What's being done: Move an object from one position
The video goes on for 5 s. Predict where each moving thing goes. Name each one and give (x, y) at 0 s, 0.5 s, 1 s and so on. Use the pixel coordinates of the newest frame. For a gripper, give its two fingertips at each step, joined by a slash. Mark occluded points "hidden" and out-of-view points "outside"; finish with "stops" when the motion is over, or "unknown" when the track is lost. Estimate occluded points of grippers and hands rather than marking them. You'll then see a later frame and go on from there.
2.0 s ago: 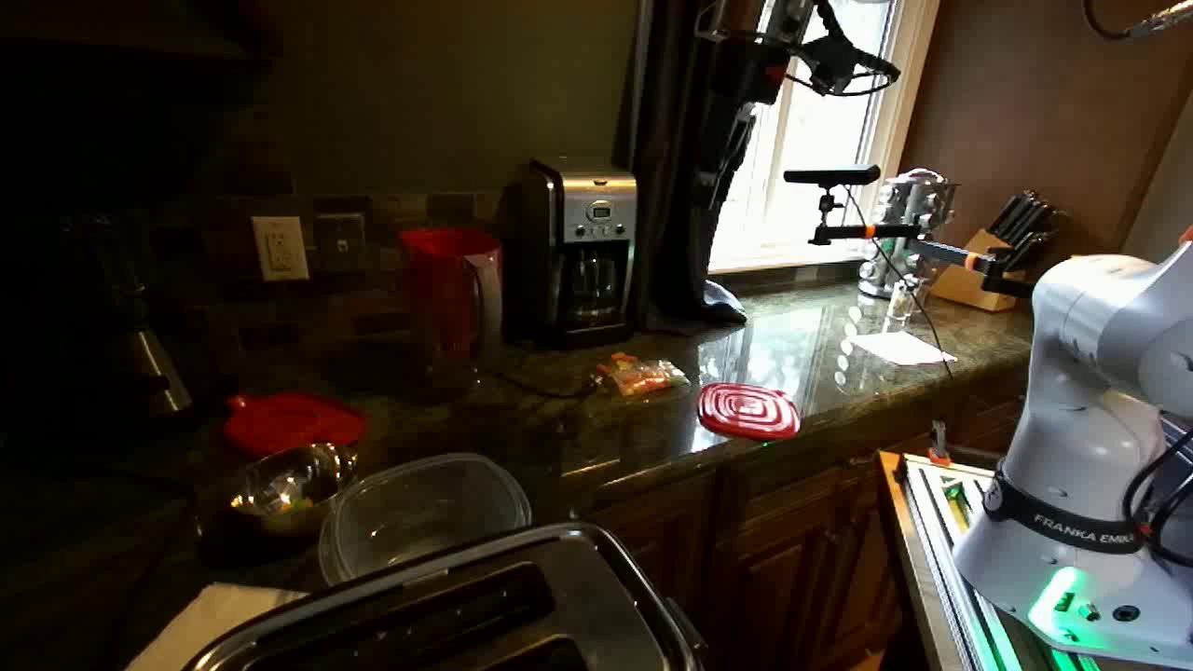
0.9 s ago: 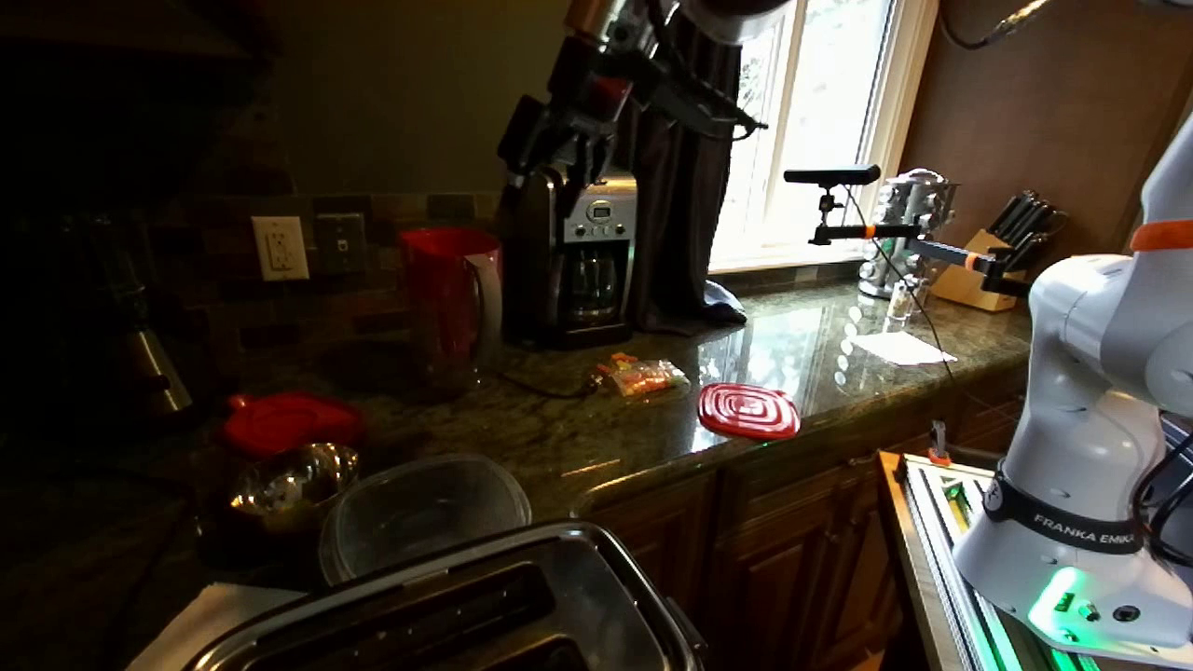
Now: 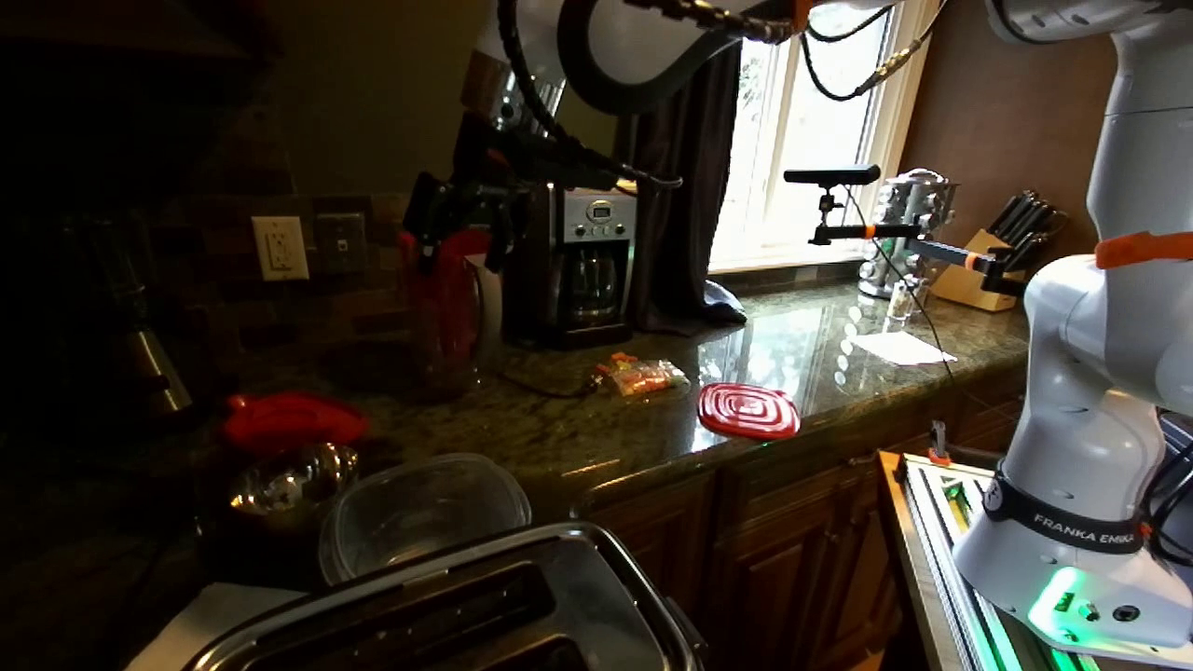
red pitcher lid: (293, 425) (293, 425) (293, 425) (293, 425) (293, 425) (291, 426) (289, 427) (263, 418) (251, 363) (269, 284) (299, 217)
gripper: (490, 267)/(430, 273) (431, 334)/(367, 350) (402, 337)/(333, 347) (403, 363)/(332, 371) (392, 400)/(318, 409) (398, 404)/(336, 408) (377, 422)/(355, 424) (363, 414)/(362, 414) (344, 362)/(343, 362) (372, 269)/(371, 269) (391, 219)/(390, 218)

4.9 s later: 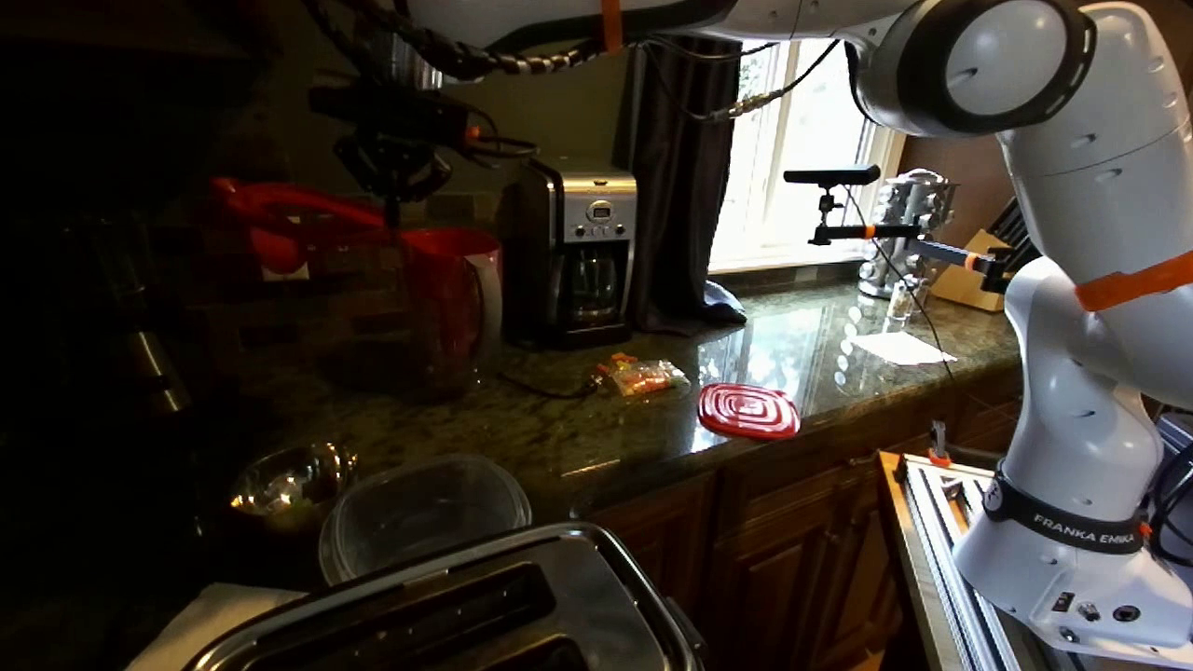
red pitcher lid: (298, 218) (302, 211) (311, 174) (306, 152) (291, 141) (294, 109) (347, 125) (356, 153) (378, 143) (407, 128) (404, 176)
gripper: (395, 220)/(393, 220) (393, 222)/(392, 222) (402, 198)/(401, 198) (368, 183)/(367, 182) (347, 184)/(347, 183) (345, 150)/(344, 149) (388, 152)/(388, 151) (400, 191)/(399, 191) (400, 186)/(399, 186) (437, 157)/(436, 156) (415, 206)/(415, 206)

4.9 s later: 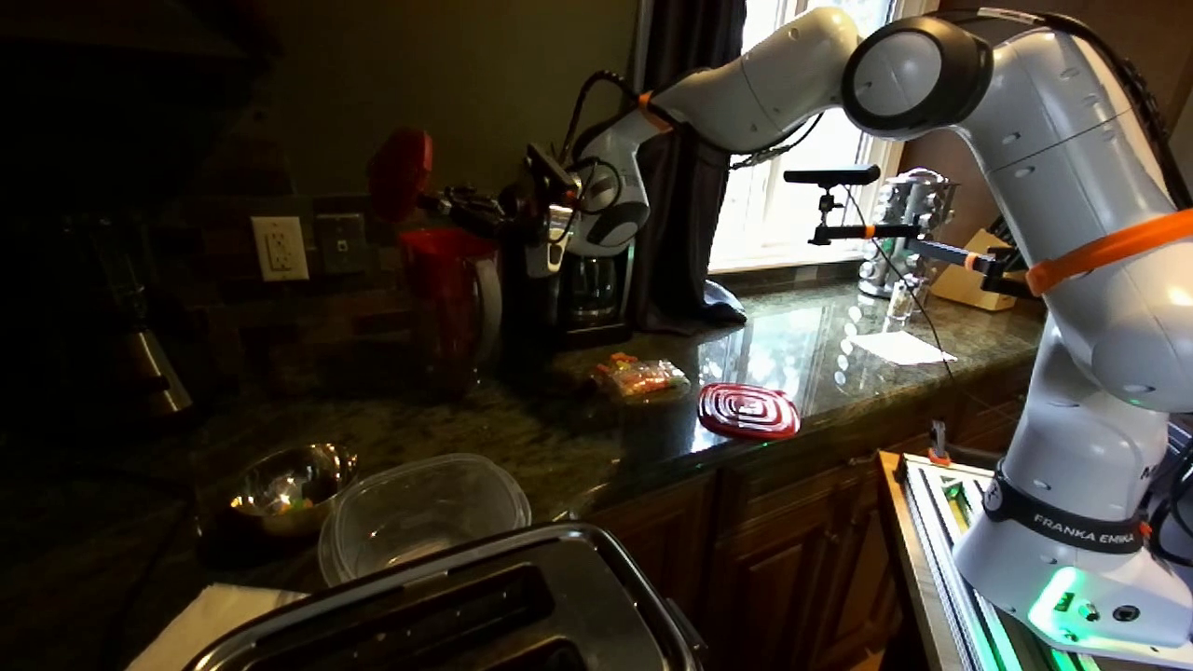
red pitcher lid: (403, 175) (413, 179) (421, 173) (442, 181) (453, 188) (451, 191) (448, 192) (449, 200) (449, 215) (449, 223) (446, 231)
gripper: (420, 203)/(420, 203) (413, 204)/(413, 204) (418, 201)/(418, 201) (452, 202)/(451, 202) (469, 215)/(469, 215) (474, 204)/(474, 204) (462, 208)/(462, 207) (461, 207)/(461, 207) (464, 220)/(462, 216) (479, 230)/(471, 218) (477, 245)/(475, 231)

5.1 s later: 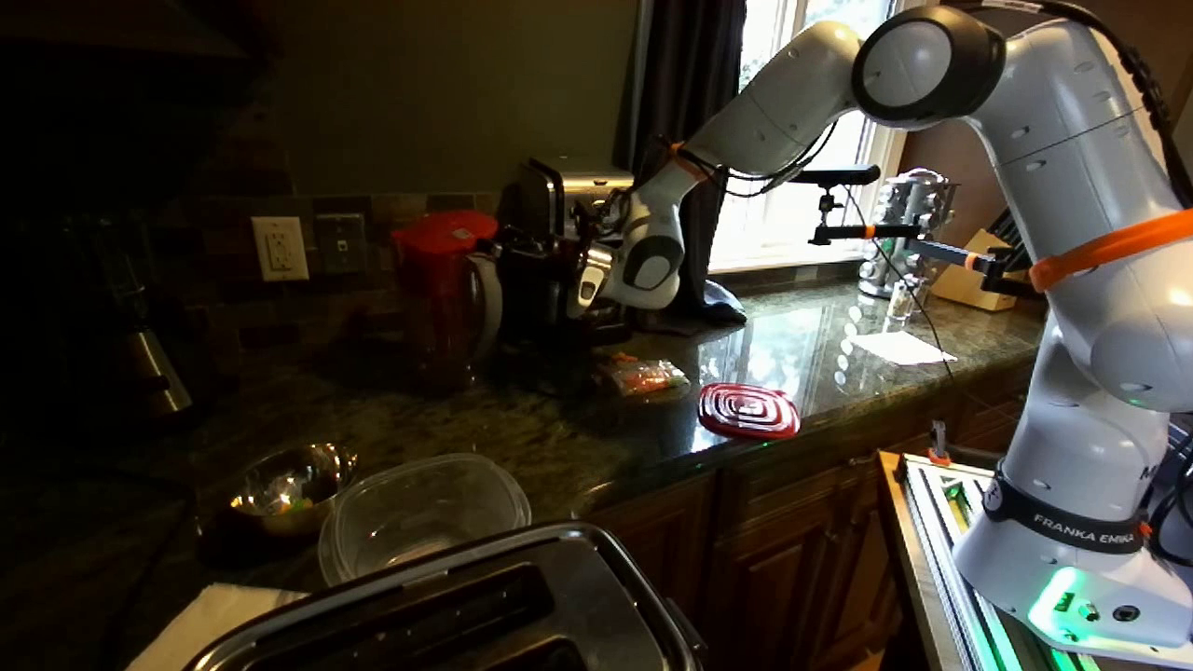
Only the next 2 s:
gripper: (476, 246)/(477, 231) (493, 250)/(497, 232) (501, 251)/(504, 234) (505, 248)/(507, 230) (514, 222)/(509, 198)

